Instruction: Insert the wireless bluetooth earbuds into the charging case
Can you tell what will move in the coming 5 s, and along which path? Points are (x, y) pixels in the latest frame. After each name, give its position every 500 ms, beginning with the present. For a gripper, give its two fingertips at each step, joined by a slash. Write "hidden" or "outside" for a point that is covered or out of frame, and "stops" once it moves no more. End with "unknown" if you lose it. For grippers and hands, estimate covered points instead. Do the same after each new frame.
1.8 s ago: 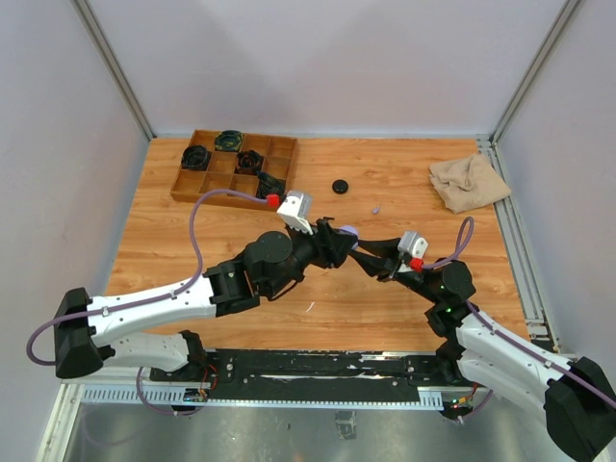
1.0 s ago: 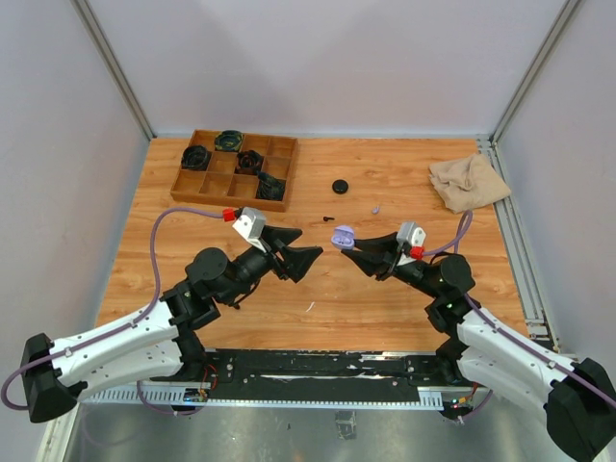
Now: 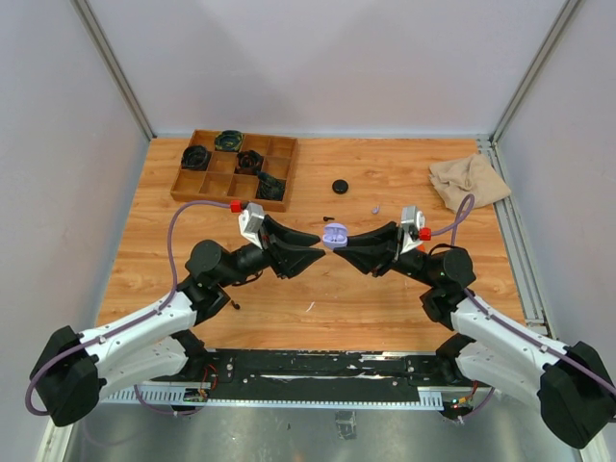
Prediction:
purple charging case: (335, 236) (332, 238) (328, 241) (325, 243) (321, 245) (318, 248) (316, 250) (308, 253) (295, 250) (295, 246) (295, 244)
robot's left gripper: (319, 238)/(324, 249) (324, 243)/(326, 251) (324, 244)/(327, 254) (324, 247)/(326, 256) (321, 251)/(322, 259) (318, 250)/(320, 263) (318, 253)/(319, 261) (307, 258)/(309, 266) (294, 253)/(299, 259) (293, 249)/(298, 255) (294, 247)/(300, 252)
robot's right gripper: (335, 247)/(336, 240) (332, 250)/(334, 242) (329, 253)/(330, 245) (327, 254)/(328, 246) (324, 257)/(323, 250) (320, 261)/(319, 254) (320, 261)/(319, 254) (322, 273)/(322, 252) (331, 255)/(344, 232) (351, 222)/(371, 212) (368, 206)/(380, 203)

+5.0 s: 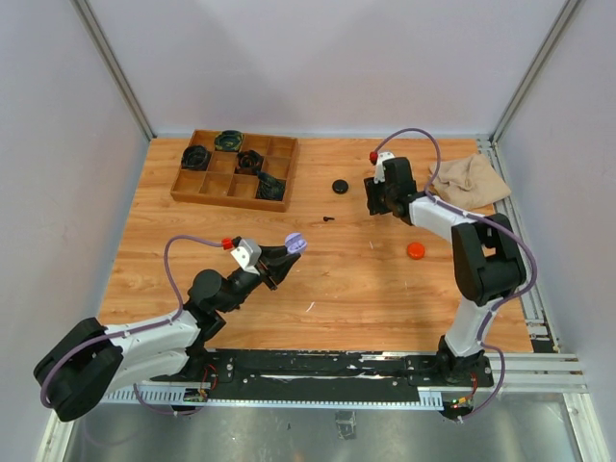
robot's right gripper: (368, 205)/(379, 202) (365, 210)/(374, 208) (368, 214)/(377, 212) (372, 217)/(376, 216) (369, 234)/(373, 233) (355, 256)/(365, 254) (357, 260)/(367, 258) (360, 268)/(369, 265) (358, 254)/(367, 250) (356, 253)/(363, 249) (354, 256)/(361, 253)

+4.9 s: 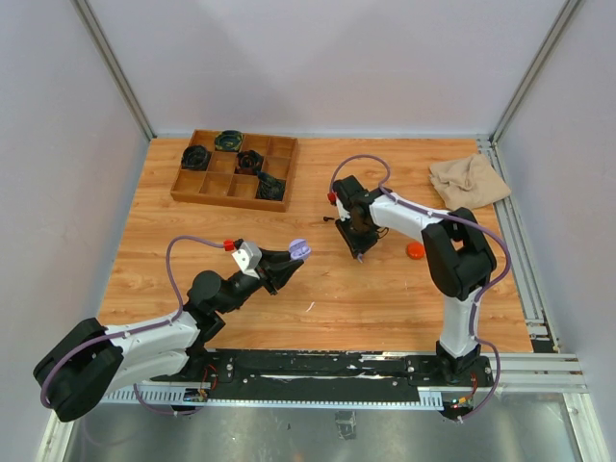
purple charging case: (299, 249) (299, 249) (298, 249) (300, 249) (304, 252) (307, 254) (306, 255) (306, 255) (306, 254) (310, 261) (314, 266)
purple earbud: (360, 258) (360, 258) hidden hidden hidden hidden hidden hidden (309, 255) (313, 263) (317, 268)
robot's left gripper: (298, 253)/(303, 259) (298, 253)/(303, 259) (297, 252)/(302, 258) (296, 252)/(301, 259) (304, 254)/(307, 262) (307, 258)/(310, 266) (307, 258)/(310, 266) (306, 258)/(309, 265) (306, 258)/(309, 265) (308, 264)/(311, 271) (313, 270)/(315, 278)
robot's right gripper: (354, 256)/(361, 253) (356, 256)/(360, 254) (354, 244)/(358, 241) (344, 230)/(348, 226) (323, 238)/(326, 233) (305, 248)/(307, 242) (302, 253)/(304, 248) (302, 255)/(304, 249) (305, 260)/(309, 248) (315, 272)/(324, 242) (317, 289)/(322, 247)

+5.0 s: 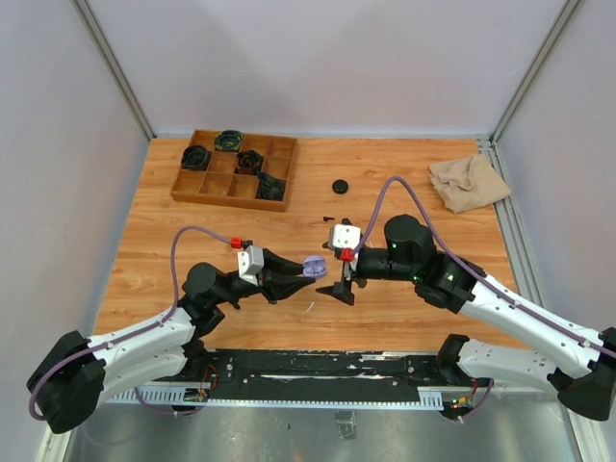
purple charging case: (315, 267) (316, 266) (317, 270) (319, 275) (320, 280) (322, 279) (334, 268) (371, 268) (409, 273) (423, 267) (423, 267)
robot's left gripper: (313, 270)/(315, 278) (314, 267)/(316, 275) (313, 264)/(316, 271) (317, 274)/(318, 282) (319, 280)/(320, 288) (319, 280)/(320, 288) (313, 264)/(320, 286) (273, 239)/(297, 252) (245, 241)/(277, 247) stops
robot's right gripper: (316, 290)/(321, 248) (314, 296)/(315, 257) (319, 298)/(320, 260) (325, 293)/(326, 266) (321, 292)/(321, 276) (322, 288)/(322, 279) (332, 277)/(334, 270) (372, 280)/(378, 279) (404, 281)/(410, 283) (417, 263)/(428, 272) (422, 260)/(443, 274)

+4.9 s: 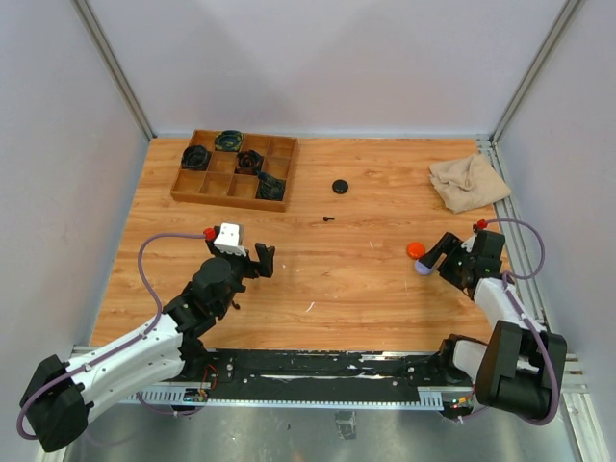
black charging case: (340, 187) (340, 187) (340, 187) hidden hidden hidden hidden (330, 255) (322, 260) stops
robot's left gripper: (241, 241)/(273, 246) (240, 242)/(272, 246) (239, 243)/(271, 246) (237, 243)/(270, 246) (237, 243)/(269, 246) (239, 243)/(271, 247) (250, 245)/(280, 250) (273, 247)/(299, 252) (295, 254)/(311, 258) (311, 259)/(319, 261) (315, 260)/(319, 261)
robot's right gripper: (421, 259)/(441, 273) (390, 233)/(418, 236) (351, 203)/(377, 197) (332, 196)/(354, 188) (334, 192)/(347, 187) (341, 211)/(354, 206) (340, 245)/(353, 238) (325, 262)/(335, 250) (319, 270)/(327, 255) stops

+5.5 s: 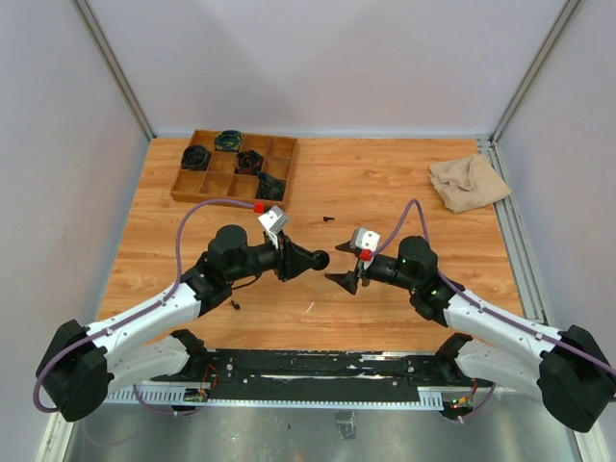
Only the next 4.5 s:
robot's left gripper: (313, 256)/(317, 261) (320, 260)/(322, 266) (321, 259)/(323, 265) (321, 261)/(323, 268) (318, 254)/(324, 276) (314, 247)/(324, 267) (312, 243)/(323, 262) (308, 234)/(322, 252) (272, 246)/(295, 248) (243, 289)/(266, 282)
robot's right gripper: (325, 274)/(334, 249) (327, 278)/(329, 256) (324, 277)/(324, 262) (323, 275)/(323, 268) (323, 276)/(323, 269) (323, 276)/(323, 269) (324, 275)/(323, 268) (324, 277)/(324, 270) (326, 272)/(327, 265) (326, 271)/(328, 264)

